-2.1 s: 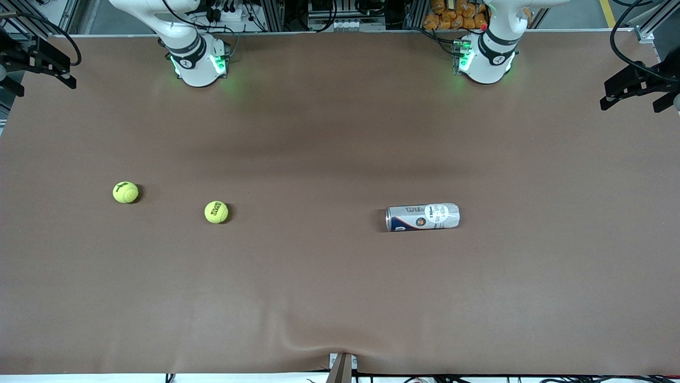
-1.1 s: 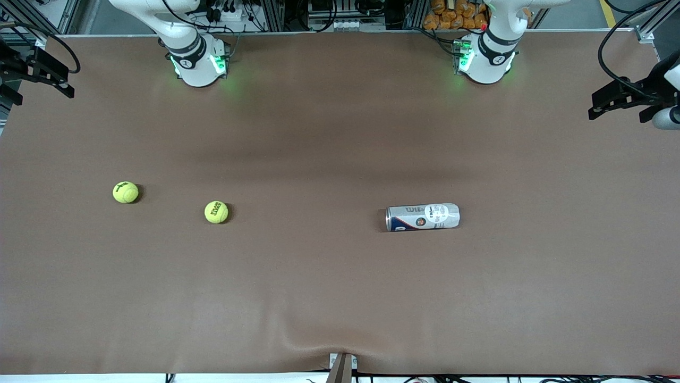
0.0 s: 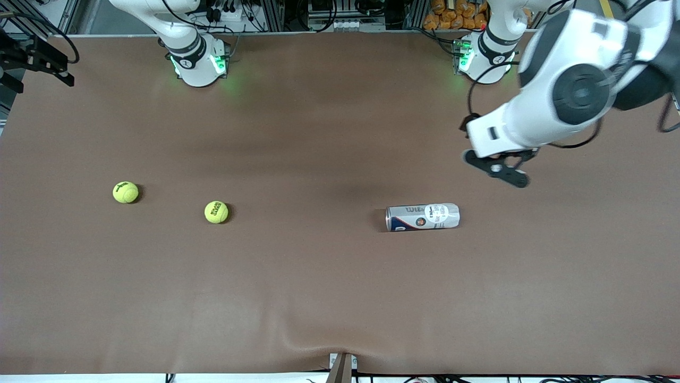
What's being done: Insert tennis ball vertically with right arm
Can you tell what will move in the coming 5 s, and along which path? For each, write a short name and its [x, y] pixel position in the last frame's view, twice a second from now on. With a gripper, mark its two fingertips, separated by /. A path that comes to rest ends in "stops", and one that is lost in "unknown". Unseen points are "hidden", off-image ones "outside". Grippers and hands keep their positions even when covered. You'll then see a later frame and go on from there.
tennis ball can: [423, 217] [423, 217] [423, 217] [423, 217] [423, 217] [423, 217] [423, 217] [422, 222] [407, 230] [399, 234] [383, 234]
robot's left gripper: [470, 135]/[506, 152] [455, 160]/[477, 188] [449, 189]/[456, 220] [434, 205]/[438, 234] [423, 204]/[425, 232] [425, 202]/[427, 230] [421, 207]/[422, 231] [421, 217]/[422, 232] [406, 223]/[407, 241] [400, 227]/[400, 246] [381, 229]/[381, 249]
robot's right gripper: [25, 89]/[72, 83] [7, 86]/[53, 83] [9, 88]/[55, 85] [14, 90]/[60, 86] [20, 96]/[67, 91] [36, 111]/[83, 105] [69, 131]/[113, 125] [89, 153]/[130, 149] [128, 183]/[165, 182] [172, 198]/[204, 200] [183, 198]/[215, 201]

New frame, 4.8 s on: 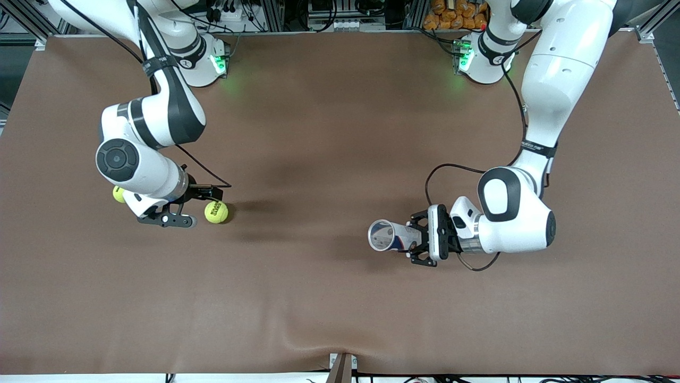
tennis ball can: [397, 237] [367, 231] [333, 217] [306, 199] [299, 190] [293, 185] stops
yellow tennis ball: [216, 212] [216, 212] [216, 212] [216, 212] [215, 212] [214, 212] [206, 204] [188, 185] [224, 164] [279, 154] [288, 170]
robot's left gripper: [398, 231]/[399, 251] [364, 230]/[364, 248] [316, 213]/[317, 229] [300, 197]/[300, 212] [287, 183]/[287, 197] stops
robot's right gripper: [184, 195]/[216, 198] [186, 201]/[217, 204] [191, 209]/[221, 212] [196, 214]/[225, 217] [201, 211]/[229, 214] [206, 213]/[224, 216] [195, 205]/[215, 208] [178, 188]/[201, 191] [215, 165]/[239, 172] [270, 153]/[293, 161] [278, 167]/[300, 175]

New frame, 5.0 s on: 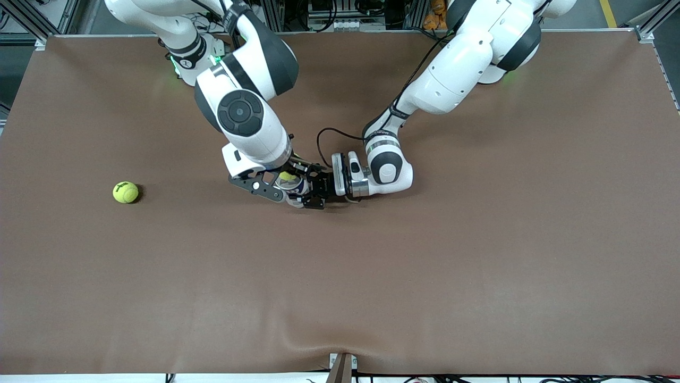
robot's right gripper: [278, 166]/[299, 174] [278, 167]/[300, 176] [273, 164]/[302, 175] [259, 169]/[290, 182] [165, 179]/[198, 190] [119, 184]/[151, 190] [95, 185]/[122, 187] [110, 187]/[135, 189] [115, 185]/[140, 186] [115, 192]/[138, 192] [119, 194]/[136, 194]

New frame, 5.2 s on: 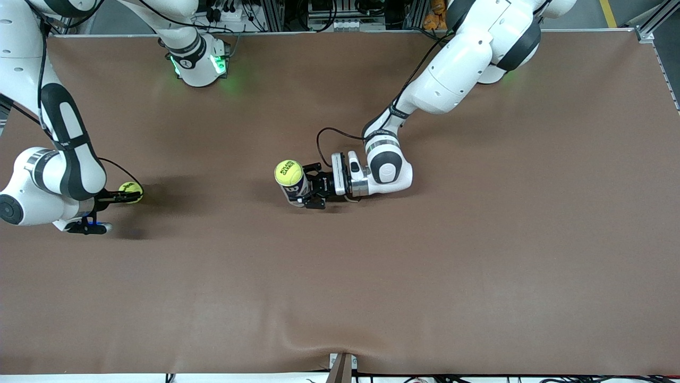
yellow tennis ball: [131, 193] [133, 190] [171, 183] [229, 170] [271, 157] [283, 155] [284, 161] [288, 170] stops
robot's right gripper: [120, 194]/[137, 194] [123, 191]/[141, 191] [158, 182]/[177, 187] [226, 163]/[244, 175] [272, 146]/[289, 161] [273, 149]/[290, 165] [275, 154]/[291, 170] [278, 164]/[295, 180] [278, 166]/[294, 181] [273, 163]/[297, 185] [280, 164]/[294, 178]

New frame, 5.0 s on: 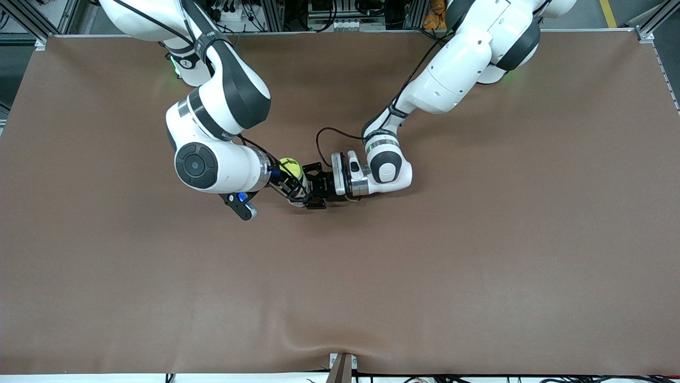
yellow tennis ball: [293, 184] [292, 194] stops
yellow tennis ball: [289, 171] [287, 183] stops
robot's left gripper: [288, 180]/[289, 200] [291, 176]/[293, 203] [294, 173]/[297, 200] [306, 172]/[310, 199] [321, 173]/[323, 201] [353, 182]/[352, 212] [397, 182]/[394, 213] [425, 185]/[421, 218] [453, 181]/[453, 214] [482, 175]/[490, 206] [501, 176]/[527, 197]
robot's right gripper: [279, 164]/[294, 179] [289, 168]/[289, 168] [284, 166]/[285, 168] [230, 148]/[250, 169] [130, 124]/[164, 144] [20, 110]/[64, 116] [8, 116]/[52, 117] [29, 98]/[75, 95] [38, 88]/[85, 83] [46, 86]/[92, 81] [48, 84]/[94, 79]

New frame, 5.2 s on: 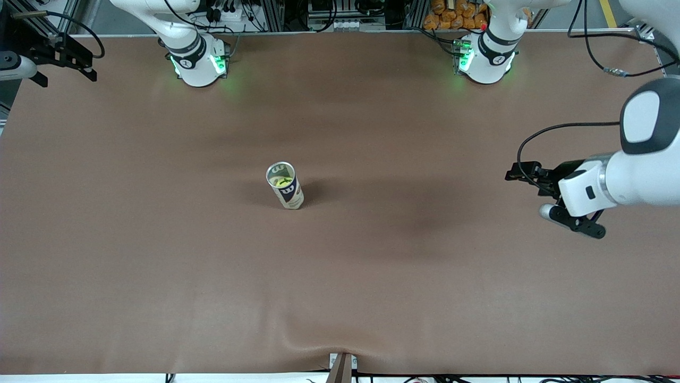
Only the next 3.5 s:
robot's left gripper: [507, 177]/[538, 191] [539, 139]/[584, 148] [605, 110]/[654, 112] [609, 90]/[659, 92] [615, 107]/[663, 108] [616, 121]/[662, 122] [606, 122]/[652, 121] [606, 122]/[652, 121]
robot's right gripper: [50, 83]/[95, 78] [55, 83]/[101, 77] [55, 83]/[100, 77] [55, 83]/[100, 77] [60, 84]/[105, 77] [60, 84]/[105, 77] [78, 97]/[122, 89] [152, 129]/[193, 123]

